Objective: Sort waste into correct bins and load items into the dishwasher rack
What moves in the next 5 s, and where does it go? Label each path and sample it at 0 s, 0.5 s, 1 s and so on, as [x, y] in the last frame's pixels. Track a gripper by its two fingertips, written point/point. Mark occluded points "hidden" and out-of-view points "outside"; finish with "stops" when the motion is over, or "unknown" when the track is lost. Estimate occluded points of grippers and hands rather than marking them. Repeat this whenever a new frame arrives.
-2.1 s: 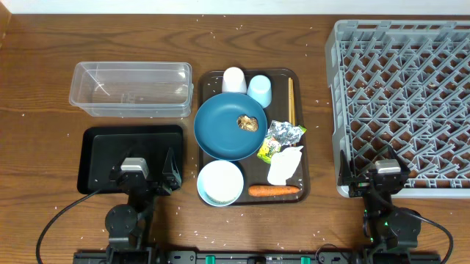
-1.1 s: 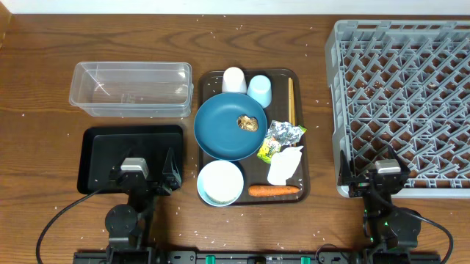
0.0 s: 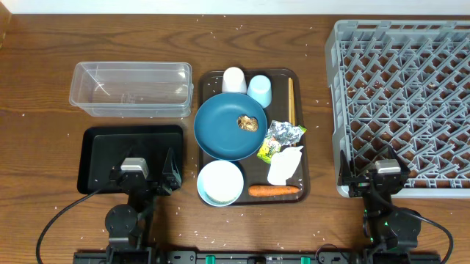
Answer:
robot's left gripper: [134, 148]/[172, 149] [134, 148]/[172, 149] [139, 148]/[175, 150] [167, 152]/[191, 155] [175, 145]/[194, 162] [177, 155]/[199, 161] [165, 163]/[196, 158] [183, 166]/[219, 173] [196, 153]/[232, 160] [210, 155]/[245, 155] [224, 172]/[260, 169]

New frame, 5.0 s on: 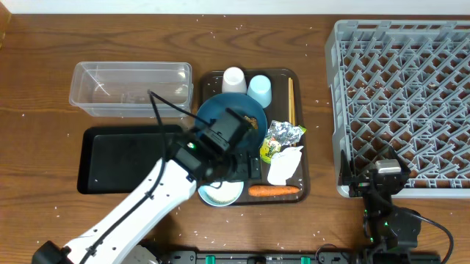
light blue rice bowl: [220, 183] [220, 183] [220, 183] [220, 183] [220, 183] [220, 183] [220, 183] [220, 183] [216, 181] [211, 178] [201, 172]
robot's left gripper: [224, 172]/[260, 169] [221, 172]/[258, 163] [224, 177]/[258, 165] [223, 177]/[256, 167] [225, 178]/[255, 169] [227, 181]/[253, 174] [233, 180]/[247, 176] [239, 178]/[240, 178] [239, 178]/[240, 178] [238, 174]/[239, 174] [219, 158]/[219, 158]

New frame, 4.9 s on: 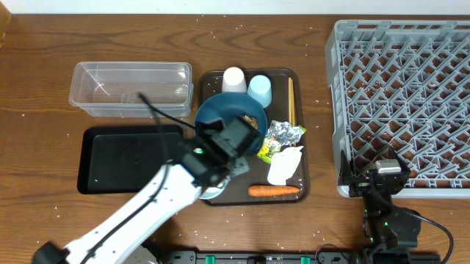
light blue rice bowl: [208, 176] [174, 155] [155, 147] [156, 150] [156, 147] [150, 144] [140, 146] [144, 151] [150, 158] [145, 149] [147, 148]
robot's left gripper: [228, 162]/[229, 162] [194, 138]/[195, 138] [163, 127]/[163, 126] [163, 139]/[163, 139] [159, 135]/[159, 134] [146, 131]/[146, 130] [132, 134]/[131, 133] [135, 137]/[135, 137] [145, 145]/[144, 144] [137, 135]/[137, 135] [142, 135]/[142, 135]

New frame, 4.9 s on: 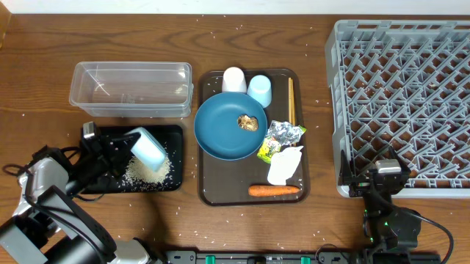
light blue rice bowl: [147, 149] [149, 147] [148, 144] [148, 144] [149, 144] [149, 148] [148, 159] [173, 164] [166, 139] [159, 118] [157, 115]
robot's left gripper: [140, 136]/[140, 135] [141, 132]/[140, 131] [139, 130]/[139, 129] [141, 132]/[141, 132] [141, 129]/[141, 129] [147, 135]/[147, 135] [160, 149]/[161, 149] [197, 165]/[198, 165] [175, 140]/[176, 140] [171, 94]/[172, 94] [154, 102]/[154, 102]

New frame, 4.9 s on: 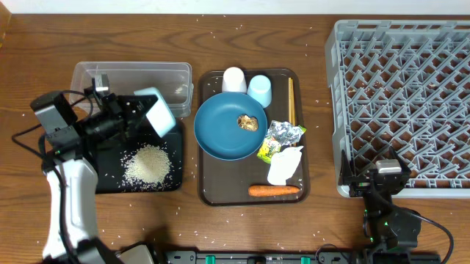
light blue rice bowl: [156, 111] [158, 128] [154, 129] [161, 131] [185, 148] [207, 169] [219, 176] [220, 184] [224, 183] [224, 183] [221, 187]
robot's left gripper: [155, 99]/[155, 99] [151, 112]/[150, 112] [133, 111]/[133, 110] [149, 114]/[148, 113] [204, 144]/[204, 144] [230, 165]/[230, 166] [242, 174]/[242, 174] [241, 180]/[245, 180] [233, 189]/[241, 188] [232, 181]/[249, 180] [231, 194]/[249, 196]

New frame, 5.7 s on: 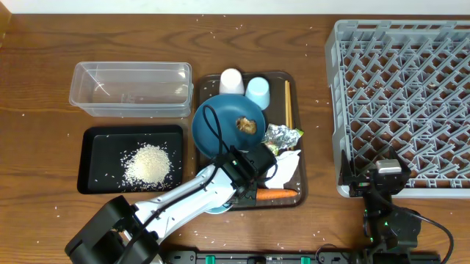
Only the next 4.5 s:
light blue rice bowl: [216, 191] [205, 185] [182, 155] [161, 127] [148, 131] [149, 133] [160, 146] [189, 178] [225, 189] [230, 191]
robot's left gripper: [238, 196]/[239, 196] [237, 190]/[238, 190] [192, 147]/[192, 147] [140, 112]/[140, 111] [133, 116]/[133, 115] [132, 119]/[132, 119] [137, 121]/[137, 121] [184, 151]/[184, 151] [191, 177]/[192, 177] [190, 185]/[209, 178]

